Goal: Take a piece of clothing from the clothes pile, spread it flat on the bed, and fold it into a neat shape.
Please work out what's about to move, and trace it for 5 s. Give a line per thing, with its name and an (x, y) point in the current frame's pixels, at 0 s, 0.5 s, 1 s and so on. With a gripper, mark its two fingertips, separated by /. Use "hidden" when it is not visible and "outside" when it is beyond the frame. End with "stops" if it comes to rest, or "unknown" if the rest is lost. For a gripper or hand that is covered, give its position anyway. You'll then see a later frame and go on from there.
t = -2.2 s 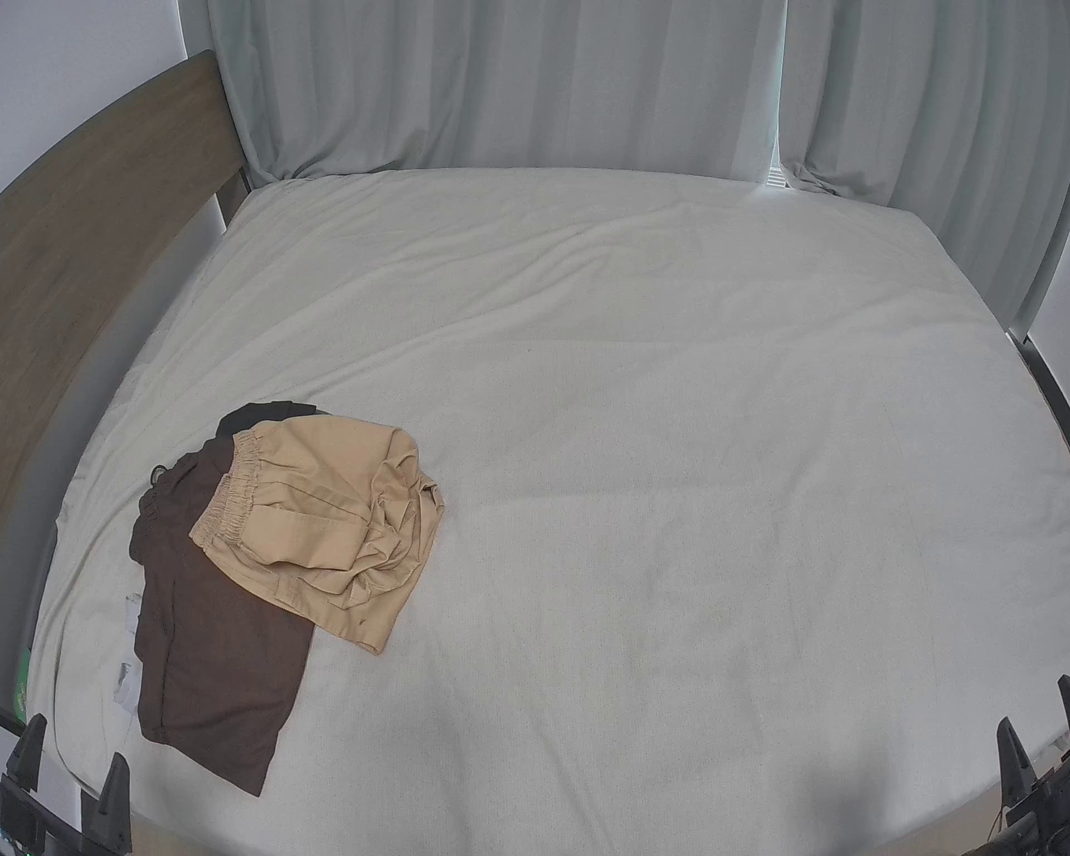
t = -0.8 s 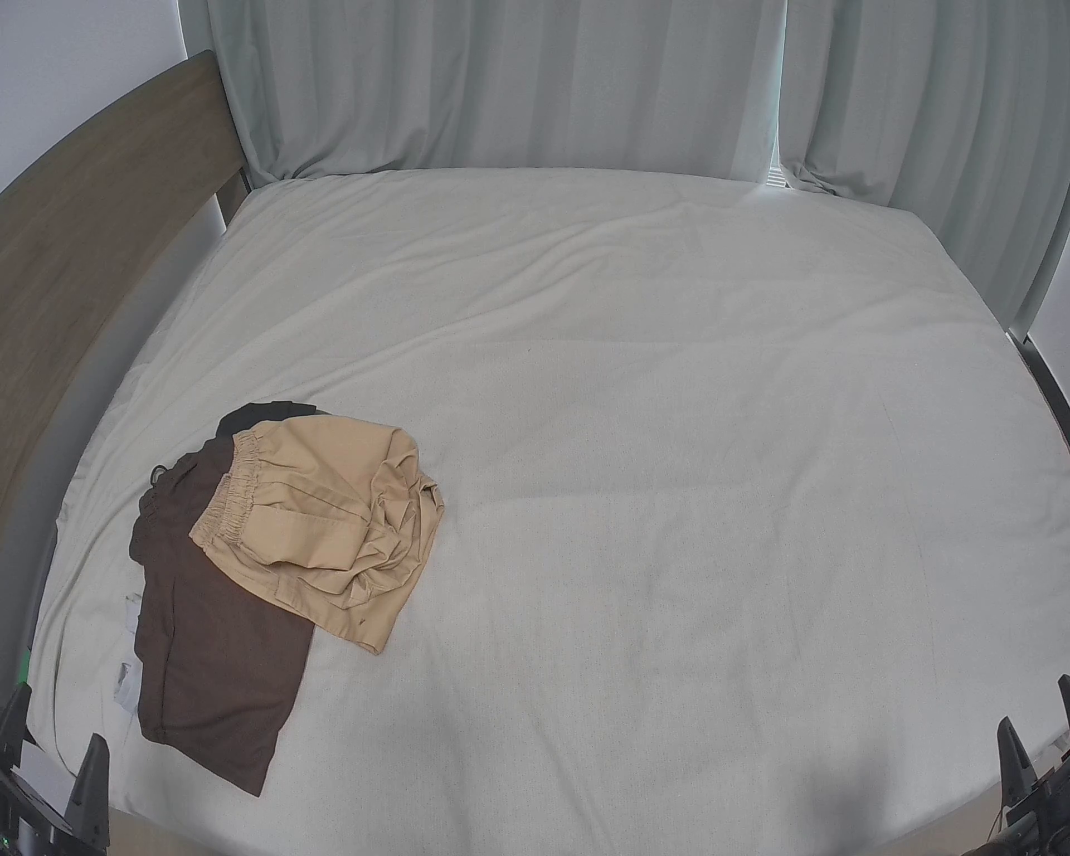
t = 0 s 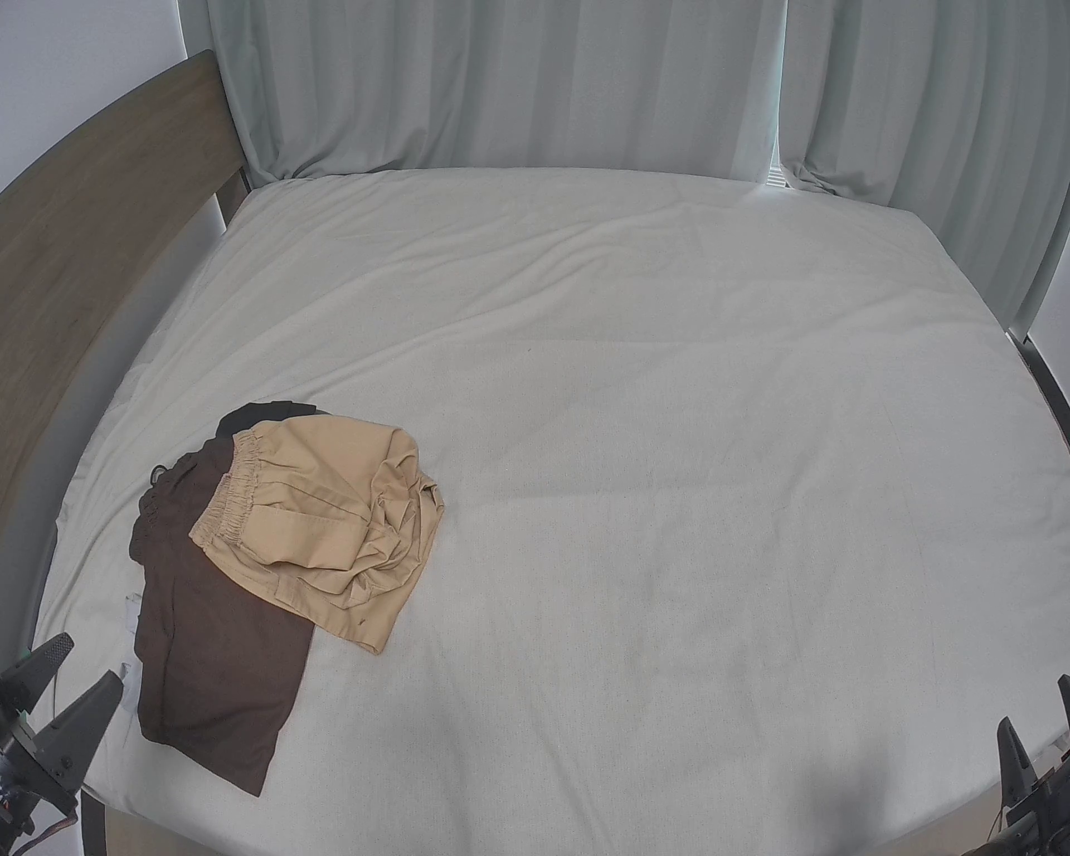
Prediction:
robot's left gripper: (70, 639)/(115, 678) (105, 575)/(156, 599) (172, 534)/(219, 548) (172, 510)/(206, 513) (180, 489)/(213, 488) (190, 492)/(223, 488) (201, 491)/(231, 489) (215, 486)/(244, 489) (232, 486)/(260, 489) (263, 493)/(293, 498) (273, 495)/(298, 500)

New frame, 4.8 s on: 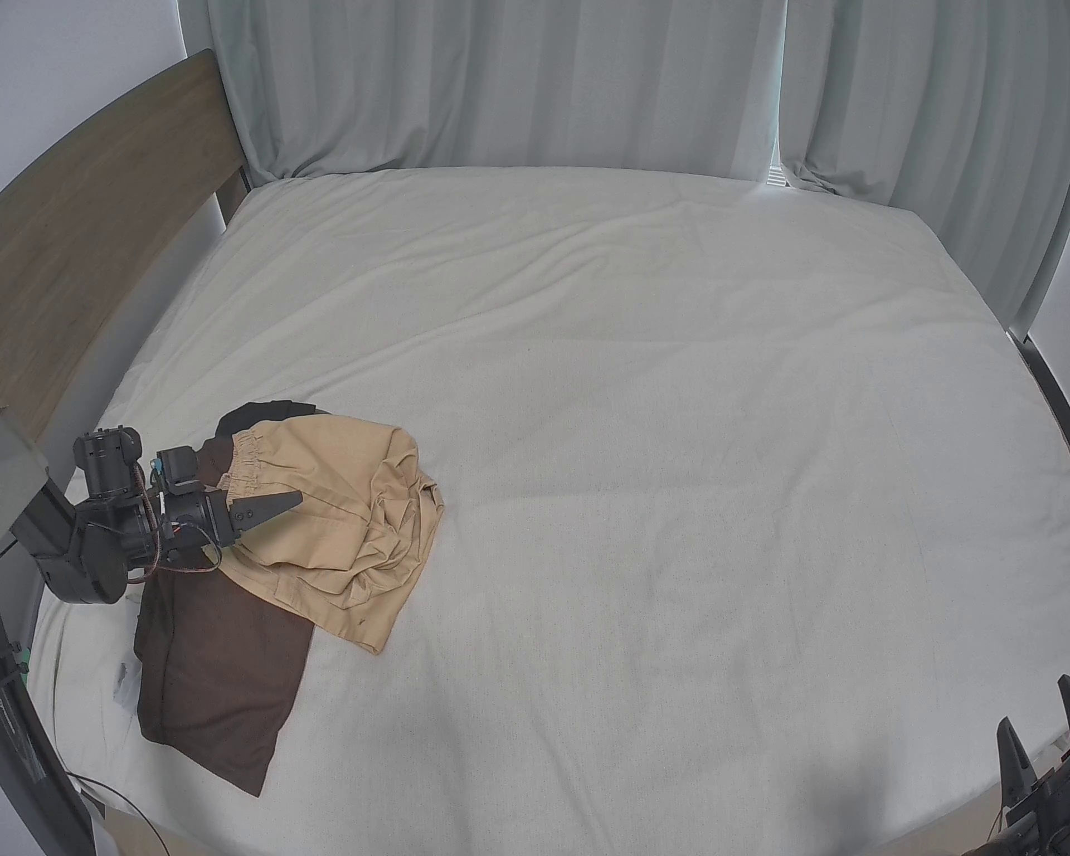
tan shorts: (326, 522) (328, 524) (328, 525) (330, 527) (332, 527) (337, 527) (345, 523) (358, 522) (390, 527) (462, 545) (524, 570)
robot's left gripper: (269, 493)/(300, 499) (285, 499)/(287, 499) (282, 502)/(284, 502) (274, 502)/(276, 501) (283, 509)/(286, 508) (305, 497)/(308, 496) (327, 439)/(329, 435) (364, 415)/(366, 411) (418, 404)/(420, 399) (504, 399)/(506, 393) (596, 416)/(598, 410)

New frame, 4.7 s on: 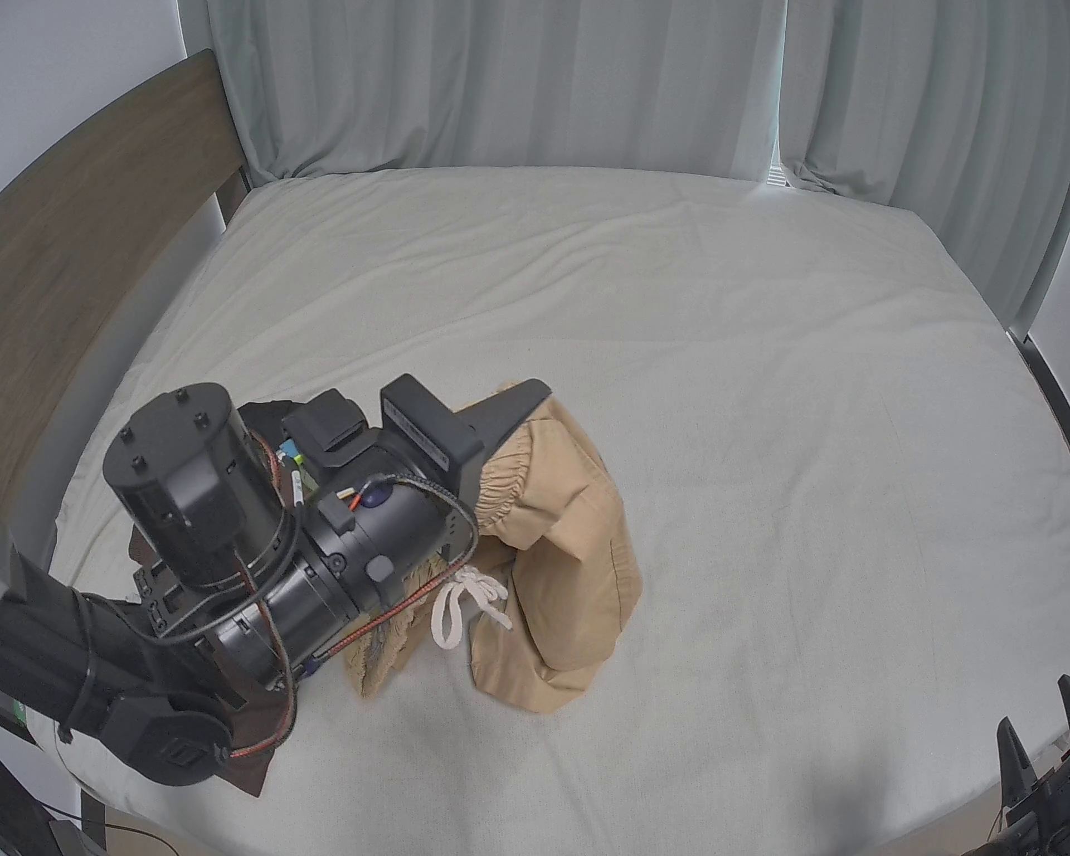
tan shorts: (498, 555) (541, 580) (627, 594) (722, 605) (794, 549) (707, 583) (653, 602) (617, 614) (592, 622) (582, 625) (577, 628)
robot's left gripper: (539, 399)/(541, 392) (630, 435)/(633, 429) (751, 437)/(755, 432) (901, 370)/(904, 363) (951, 193)/(954, 183) (656, 386)/(659, 381) (538, 481)/(541, 478) (452, 496)/(455, 495) (391, 513)/(394, 513) (370, 524)/(373, 524) (370, 533)/(373, 533)

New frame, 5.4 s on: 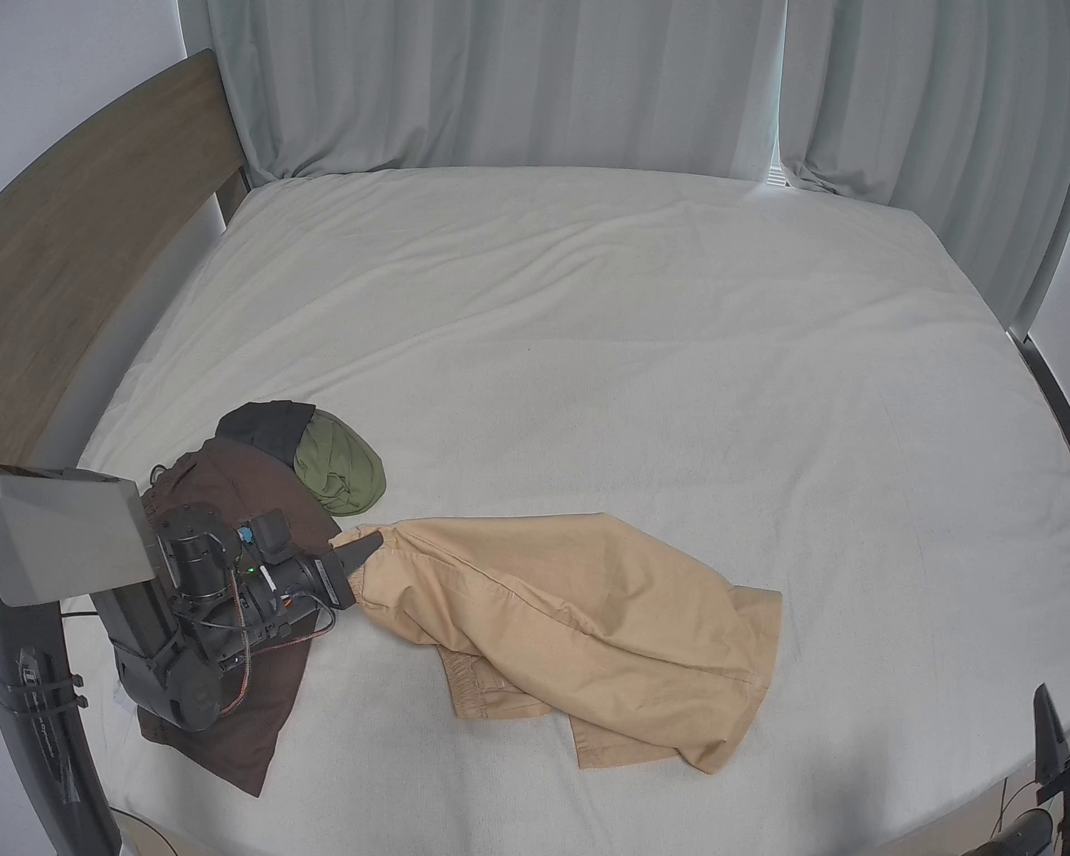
robot's right gripper: (1042, 685)/outside (1057, 611)/outside (1006, 575)/(1052, 546) (921, 590)/(965, 551) (876, 603)/(918, 574) (830, 652)/(872, 623) (801, 650)/(844, 628) (777, 656)/(819, 644) (753, 648)/(795, 641) (730, 678)/(772, 671) (710, 691)/(753, 679)

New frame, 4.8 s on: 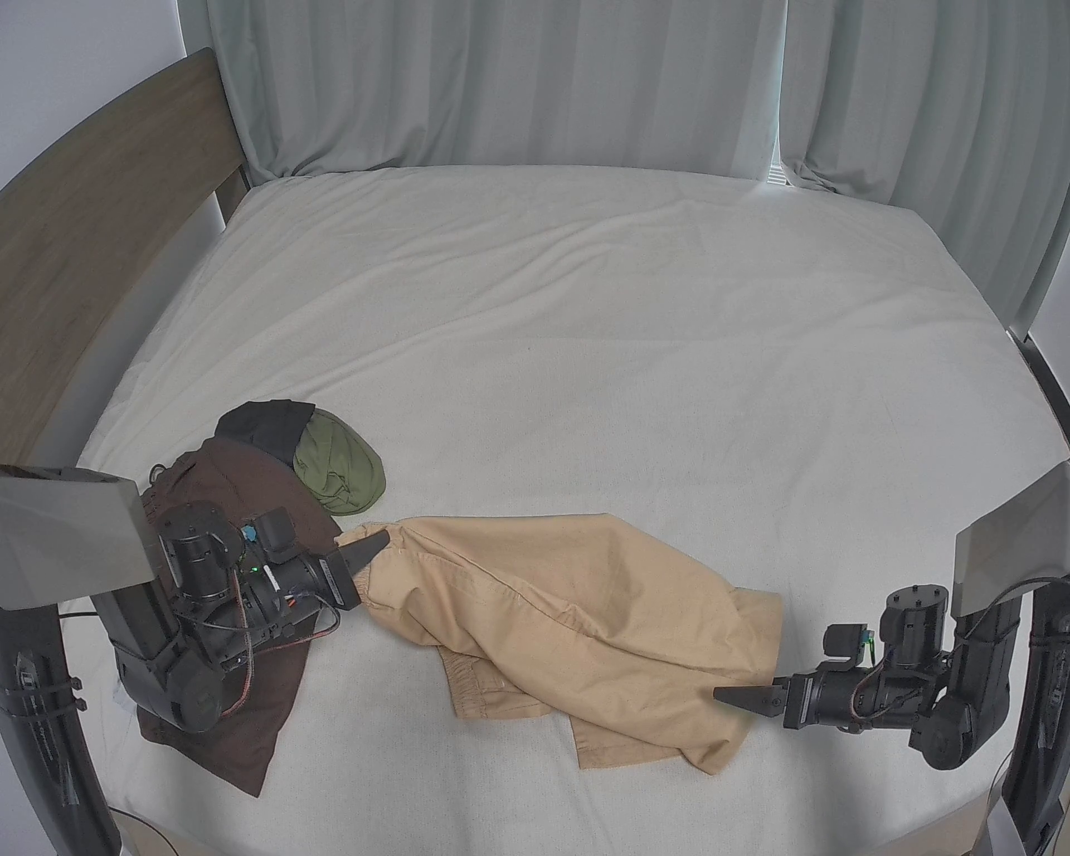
robot's right gripper: (717, 689)/(760, 680) (713, 694)/(755, 677) (697, 704)/(739, 683) (686, 709)/(727, 683) (686, 709)/(727, 680) (673, 714)/(715, 689) (693, 696)/(695, 695) (717, 635)/(719, 635) (680, 680)/(719, 657) (677, 688)/(706, 669) (693, 667)/(695, 665)

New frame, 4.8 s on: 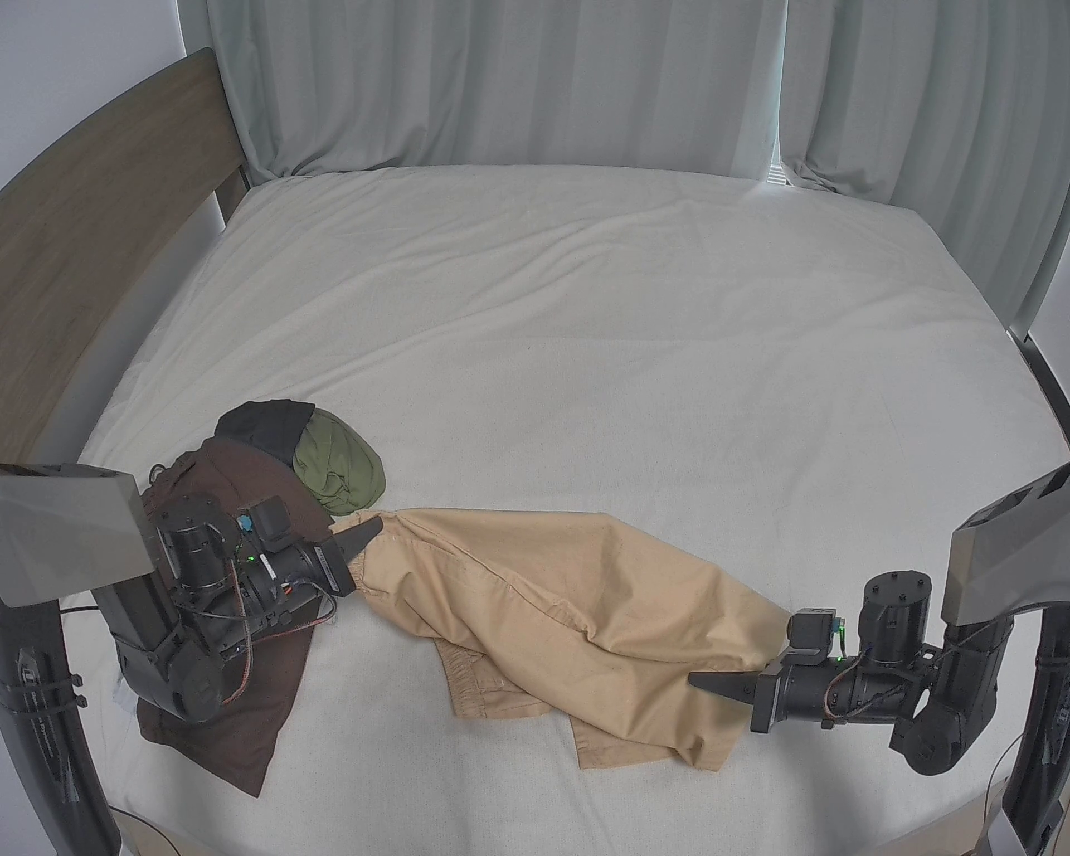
tan shorts: (577, 625) (568, 607) (559, 589) (553, 577) (548, 567) (543, 557) (548, 553) (551, 549) stops
robot's left gripper: (377, 525)/(381, 525) (375, 496)/(378, 496) (361, 440)/(364, 441) (353, 427)/(356, 428) (329, 402)/(332, 402) (320, 401)/(323, 401) (314, 401)/(317, 401) (313, 403)/(316, 403) stops
robot's right gripper: (691, 675)/(693, 673) (703, 637)/(705, 636) (718, 596)/(720, 595) (732, 566)/(734, 564) (750, 532)/(752, 531) (768, 506)/(770, 505) (785, 488)/(786, 487) (799, 472)/(800, 471) (809, 462)/(810, 462) stops

